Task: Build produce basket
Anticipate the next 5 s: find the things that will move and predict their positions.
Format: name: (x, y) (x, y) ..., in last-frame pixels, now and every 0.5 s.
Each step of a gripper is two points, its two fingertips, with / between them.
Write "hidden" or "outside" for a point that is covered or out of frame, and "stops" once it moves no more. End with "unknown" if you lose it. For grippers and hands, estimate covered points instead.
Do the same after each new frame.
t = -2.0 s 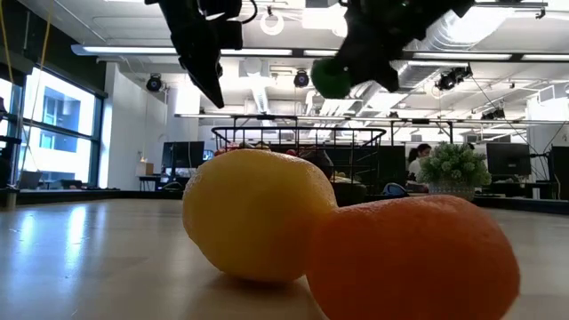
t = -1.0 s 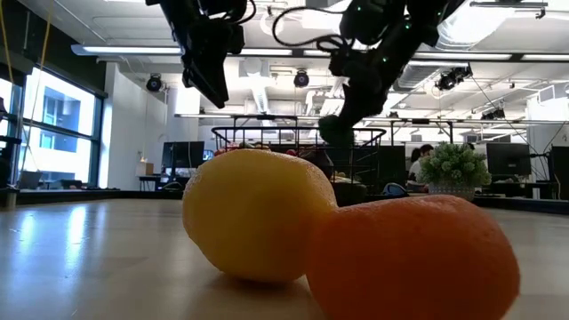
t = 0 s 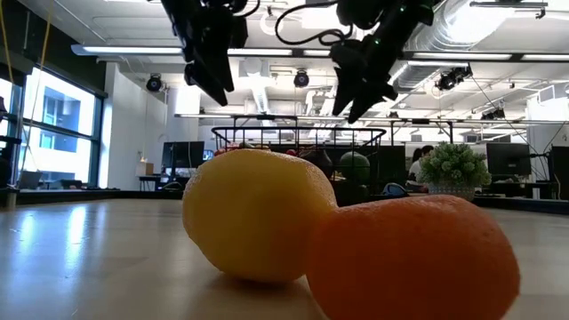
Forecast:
yellow lemon: (260, 216) (260, 216) (260, 216) (260, 216) (260, 216) (260, 216) (260, 216) (260, 216) (263, 215) (237, 214) (276, 155)
robot's left gripper: (225, 104)/(230, 92) (246, 79)/(239, 62) (259, 42)/(242, 12) (266, 22)/outside (280, 47)/outside (302, 87)/(228, 35) (320, 126)/(238, 80) (293, 218)/(199, 211) (295, 214)/(213, 207) (268, 216)/(215, 210) (285, 152)/(260, 140)
robot's right gripper: (336, 116)/(349, 123) (329, 93)/(348, 103) (332, 72)/(353, 83) (336, 66)/(357, 77) (344, 68)/(365, 78) (344, 68)/(366, 78) (346, 71)/(368, 80) (346, 74)/(368, 83) (345, 72)/(369, 82) (346, 71)/(369, 80) (349, 65)/(372, 75)

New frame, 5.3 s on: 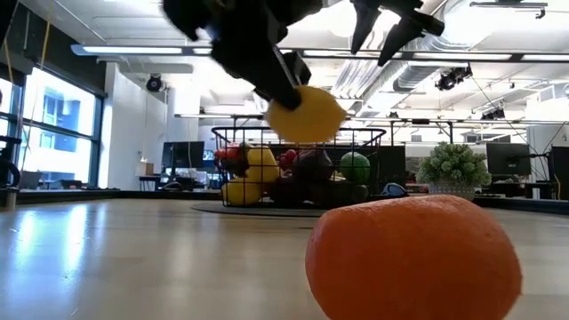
yellow lemon: (306, 116) (328, 91) (326, 94) (324, 118) (325, 154) (325, 159) (325, 163) stops
robot's left gripper: (309, 121)/(297, 111) (328, 91)/(329, 84) (324, 93)/(328, 88) (321, 114)/(327, 111) (318, 121)/(327, 117) (297, 121)/(305, 117) (264, 75)/(270, 62) (232, 32)/(236, 7) (178, 43)/(180, 23) (168, 45)/(169, 27) (164, 45)/(166, 24)
robot's right gripper: (354, 56)/(377, 65) (361, 40)/(383, 52) (364, 41)/(386, 52) (365, 42)/(388, 52) (364, 42)/(388, 53) (361, 39)/(385, 54) (360, 16)/(378, 39) outside/(358, 27) outside/(349, 37) outside/(358, 49) (486, 18)/(339, 113)

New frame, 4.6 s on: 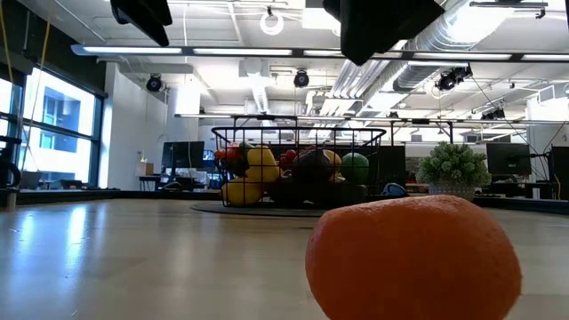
orange tangerine: (413, 266) (413, 266) (413, 266) (381, 258) (327, 244) (290, 183) (254, 121) (264, 106) (287, 103) (309, 104) (332, 123)
robot's left gripper: (167, 45)/(169, 27) (163, 45)/(165, 24) (163, 45)/(165, 24) (151, 45)/(146, 21) (143, 37)/(134, 13) (110, 40)/(98, 16) (106, 52)/(91, 25) (109, 43)/(92, 15) (119, 33)/(104, 9) (129, 43)/(112, 19) (136, 69)/(122, 46)
robot's right gripper: outside/(359, 53) (482, 81)/(334, 148) (466, 251)/(326, 235) (437, 289)/(337, 260) (335, 252)/(310, 249) (263, 184)/(270, 188) (234, 122)/(249, 131) (249, 70)/(262, 80) (273, 73)/(285, 80) (302, 104)/(313, 108) (324, 122)/(334, 125)

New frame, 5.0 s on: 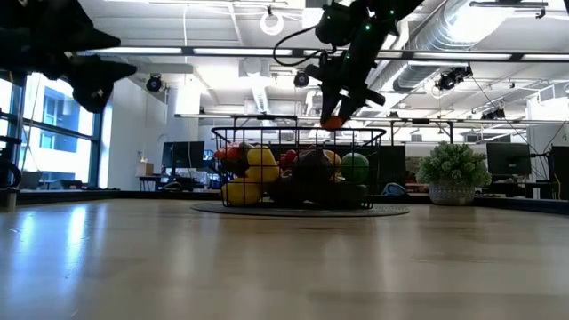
orange tangerine: (332, 123) (341, 140) hidden hidden hidden hidden hidden hidden hidden hidden hidden
robot's left gripper: (136, 69)/(122, 46) (137, 75)/(120, 55) (137, 75)/(120, 56) (137, 76)/(120, 56) (140, 76)/(124, 61) stops
robot's right gripper: (324, 122)/(334, 125) (334, 139)/(344, 142) (330, 142)/(349, 146) (318, 110)/(336, 116) (310, 62)/(323, 70) (360, 42)/(366, 52) (423, 42)/(420, 57) (444, 58)/(436, 75) (441, 86)/(434, 102) (443, 82)/(434, 97) (442, 80)/(435, 100)

